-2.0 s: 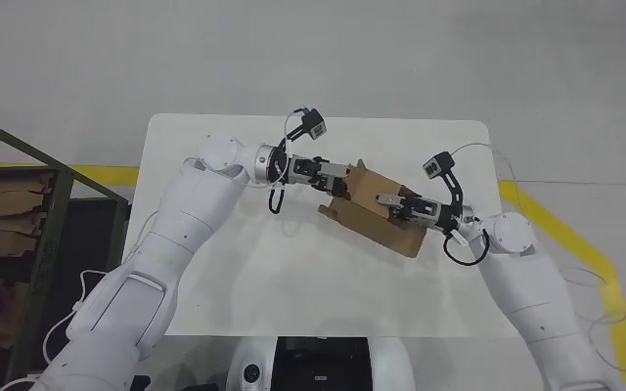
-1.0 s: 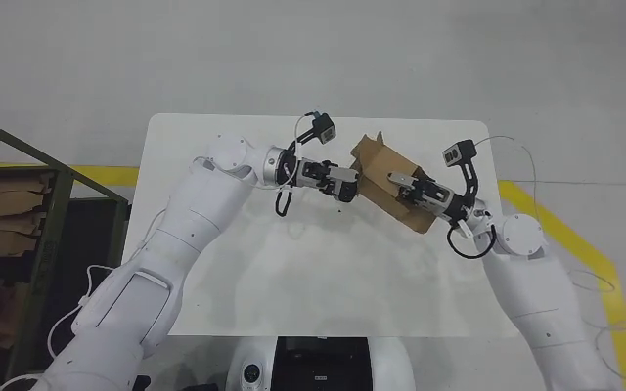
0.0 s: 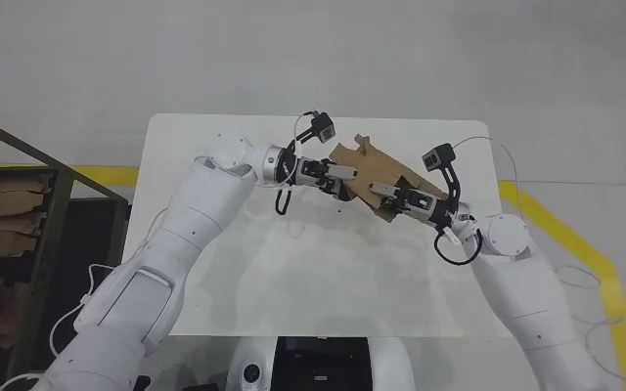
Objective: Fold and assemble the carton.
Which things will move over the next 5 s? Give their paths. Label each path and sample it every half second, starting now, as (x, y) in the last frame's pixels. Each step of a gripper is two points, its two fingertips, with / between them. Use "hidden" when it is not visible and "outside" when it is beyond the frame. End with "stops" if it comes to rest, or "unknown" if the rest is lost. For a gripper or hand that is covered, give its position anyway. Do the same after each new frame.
brown cardboard carton: (384, 179) (390, 185) (396, 192) (397, 198) (390, 203) (383, 209) (381, 212) (379, 213) (383, 209) (387, 204) (390, 200)
robot's left gripper: (355, 190)/(354, 174) (353, 188)/(351, 171) (348, 190)/(345, 173) (343, 189)/(340, 172) (335, 181)/(331, 163) (341, 188)/(338, 171) (348, 194)/(343, 177) (352, 197)/(348, 180) (354, 194)/(351, 178) (352, 193)/(346, 178) (350, 196)/(343, 183)
robot's right gripper: (369, 185)/(369, 185) (368, 186)/(368, 186) (391, 181)/(391, 181) (393, 200)/(393, 200) (393, 203)/(393, 203) (381, 214)/(381, 214) (378, 214)/(378, 214) (373, 215)/(373, 215) (370, 215)/(369, 215) (386, 206)/(386, 206) (405, 190)/(405, 190)

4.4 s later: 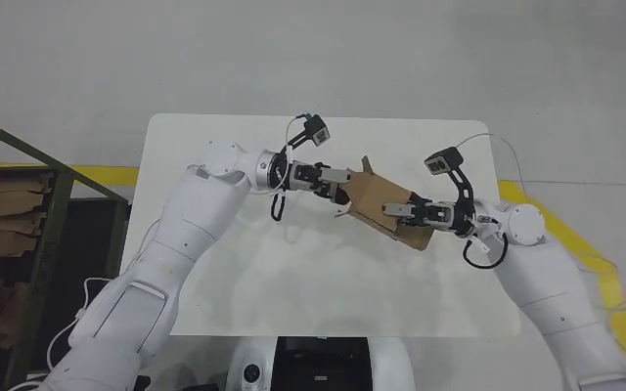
brown cardboard carton: (386, 205) (390, 201) (393, 197) (390, 201) (382, 208) (377, 210) (377, 212) (372, 219) (367, 227) (367, 223) (367, 217)
robot's left gripper: (352, 193)/(347, 177) (350, 195)/(343, 182) (353, 197)/(346, 185) (351, 191)/(346, 178) (353, 194)/(348, 180) (352, 192)/(346, 178) (349, 189)/(342, 174) (329, 175)/(322, 159) (342, 181)/(336, 165) (341, 183)/(333, 167) (347, 189)/(339, 172)
robot's right gripper: (382, 208)/(382, 208) (403, 192)/(402, 192) (396, 183)/(396, 183) (385, 201)/(384, 201) (373, 210)/(373, 210) (369, 209)/(369, 209) (371, 210)/(371, 210) (366, 234)/(366, 234) (358, 235)/(358, 236) (365, 216)/(365, 216) (363, 212)/(363, 212)

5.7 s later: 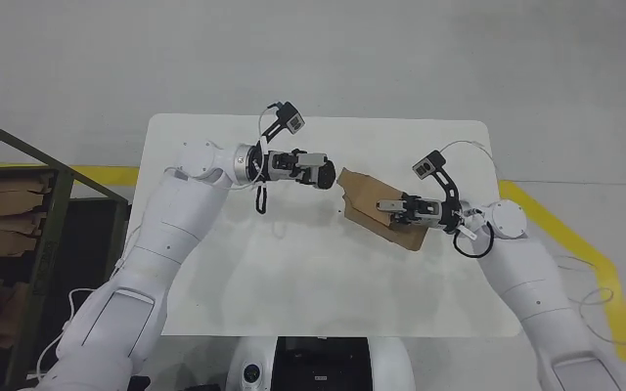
brown cardboard carton: (381, 208) (391, 209) stops
robot's left gripper: (334, 176)/(324, 160) (331, 175)/(331, 164) (331, 188)/(353, 184) (332, 190)/(358, 185) (333, 193)/(359, 186) (336, 194)/(359, 187) (340, 195)/(362, 187) (343, 202)/(366, 196) (346, 204)/(368, 199) (350, 203)/(372, 198) (352, 203)/(374, 198)
robot's right gripper: (377, 205)/(376, 205) (383, 206)/(383, 206) (385, 205)/(385, 205) (379, 209)/(379, 209) (385, 208)/(385, 208) (387, 211)/(387, 211) (389, 209)/(388, 210) stops

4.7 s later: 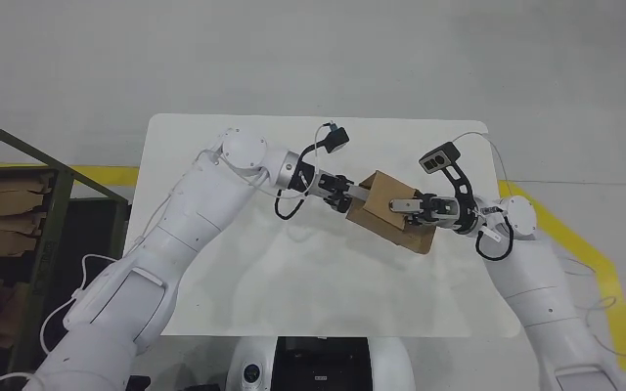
robot's left gripper: (350, 203)/(373, 197) (351, 201)/(373, 195) (334, 187)/(355, 187) (331, 168)/(348, 193) (337, 159)/(346, 198) (337, 159)/(347, 197) (335, 155)/(340, 204) (344, 164)/(349, 219) (351, 169)/(351, 229) (357, 177)/(354, 234) (361, 181)/(356, 238)

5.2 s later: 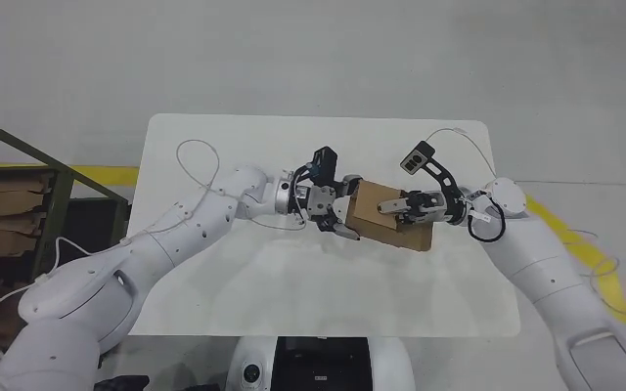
robot's left gripper: (363, 183)/(358, 240) (367, 197)/(365, 230) (367, 197)/(365, 232) (363, 192)/(361, 227) (359, 188)/(357, 222) (358, 186)/(356, 221) (361, 188)/(359, 223) (365, 190)/(363, 225) stops
robot's right gripper: (378, 208)/(378, 209) (377, 208)/(377, 208) (383, 202)/(373, 211) (412, 187)/(378, 216) (423, 190)/(391, 217) (409, 199)/(395, 211) (393, 204)/(393, 204) (377, 206)/(376, 206) (370, 204)/(370, 205) (362, 205)/(362, 205) (374, 201)/(374, 201)

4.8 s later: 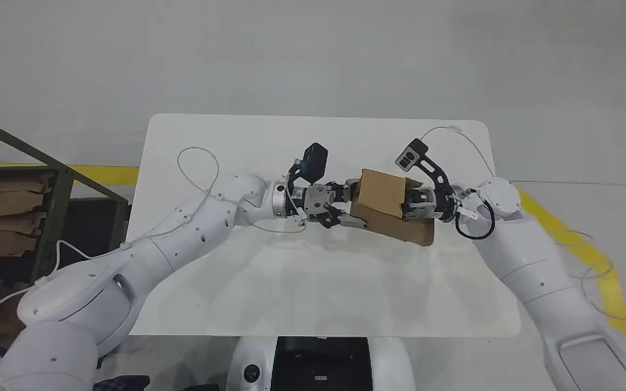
brown cardboard carton: (391, 205) (388, 205) (388, 204) (388, 201) (388, 202) (387, 200) (386, 199) (380, 193) (373, 190) (363, 201) (354, 210)
robot's left gripper: (367, 190)/(365, 225) (367, 189)/(365, 224) (367, 189)/(366, 224) (366, 188)/(365, 222) (367, 190)/(365, 224) (368, 191)/(366, 225) (364, 187)/(362, 221) (357, 186)/(356, 218) (346, 177)/(348, 208) (336, 192)/(338, 223) (339, 210)/(338, 244)
robot's right gripper: (368, 202)/(368, 203) (366, 204)/(366, 205) (358, 201)/(358, 201) (368, 195)/(367, 196) (363, 196)/(363, 196) (355, 198)/(355, 199) (376, 187)/(375, 187) (407, 181)/(407, 181) (411, 208)/(411, 208) (406, 212)/(406, 212) (401, 227)/(401, 227)

